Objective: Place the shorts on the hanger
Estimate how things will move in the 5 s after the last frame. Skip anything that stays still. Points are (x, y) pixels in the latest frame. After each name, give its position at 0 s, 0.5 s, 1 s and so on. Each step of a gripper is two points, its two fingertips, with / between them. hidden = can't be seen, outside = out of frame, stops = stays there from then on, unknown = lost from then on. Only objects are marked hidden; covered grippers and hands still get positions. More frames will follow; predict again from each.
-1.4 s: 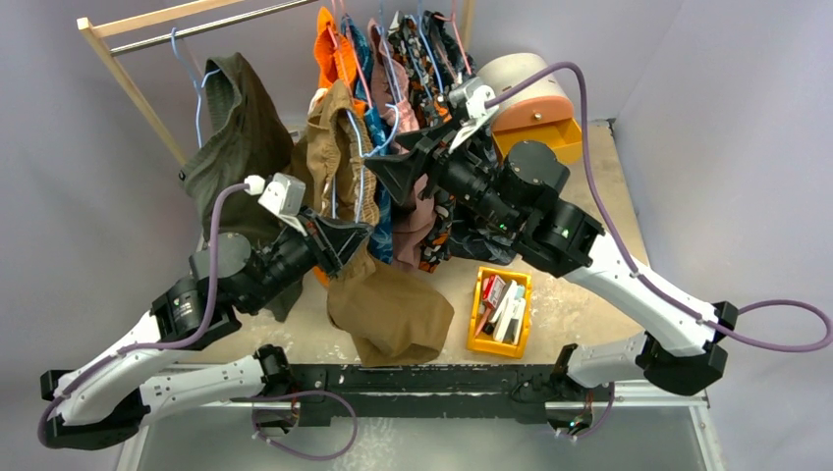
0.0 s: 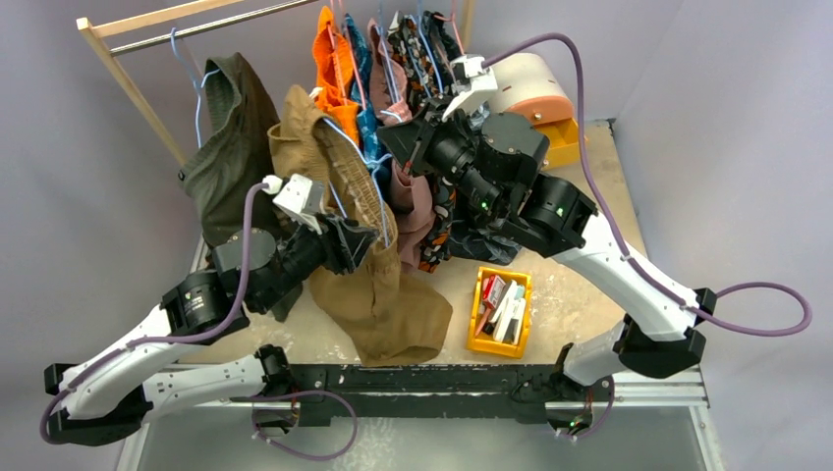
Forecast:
brown shorts: (357, 245) (358, 245) (359, 246) (358, 245) (355, 245) (353, 246) (352, 247) (346, 247) (320, 237) (310, 238) (318, 242)
light blue hanger: (357, 177) (351, 166) (347, 159) (345, 159) (340, 160) (334, 164) (325, 166) (300, 153) (251, 136) (272, 135) (289, 136)
robot's left gripper: (358, 220)/(376, 228) (295, 177)/(331, 184) (318, 163)/(361, 170) (323, 160)/(369, 168) (334, 156)/(370, 166) (349, 160)/(351, 160) (331, 166)/(333, 166) (312, 168)/(314, 168) (227, 111)/(228, 111) (263, 103)/(264, 103) (291, 111)/(292, 111)
robot's right gripper: (382, 127)/(382, 127) (383, 119)/(383, 119) (381, 112)/(382, 112) (380, 112)/(381, 112) (377, 114)/(377, 115) (371, 118)/(371, 118) (353, 122)/(372, 129) (390, 136)/(424, 135) (444, 185)/(479, 165) (409, 211)/(446, 187) (421, 215)/(457, 191)

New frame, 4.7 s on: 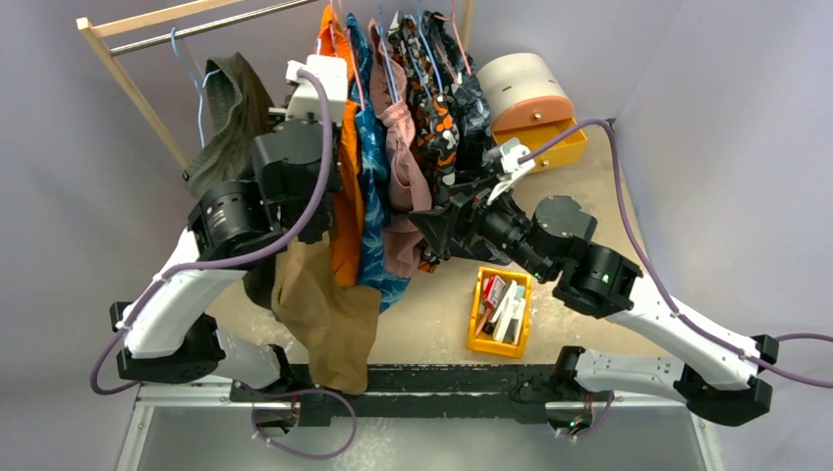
brown shorts: (315, 243) (320, 241) (321, 232) (321, 227) (320, 223) stops
light blue hanger: (306, 140) (277, 133) (288, 112) (286, 101) (278, 93) (270, 85) (268, 96) stops
robot's left gripper: (304, 117)/(306, 117) (271, 112)/(273, 111) (284, 96)/(285, 96) (272, 81)/(273, 81) (266, 70)/(267, 70) (262, 72)/(264, 71) (259, 81)/(261, 81) (261, 90)/(265, 88) (245, 119)/(280, 104) (206, 147)/(244, 128) (293, 147)/(328, 140)
robot's right gripper: (412, 211)/(448, 187) (425, 219)/(460, 194) (439, 229)/(474, 205) (450, 228)/(486, 205) (452, 227)/(489, 205) (453, 227)/(490, 204) (450, 226)/(488, 204) (447, 228)/(485, 207) (448, 230)/(487, 210) (441, 232)/(479, 215) (432, 234)/(472, 220)

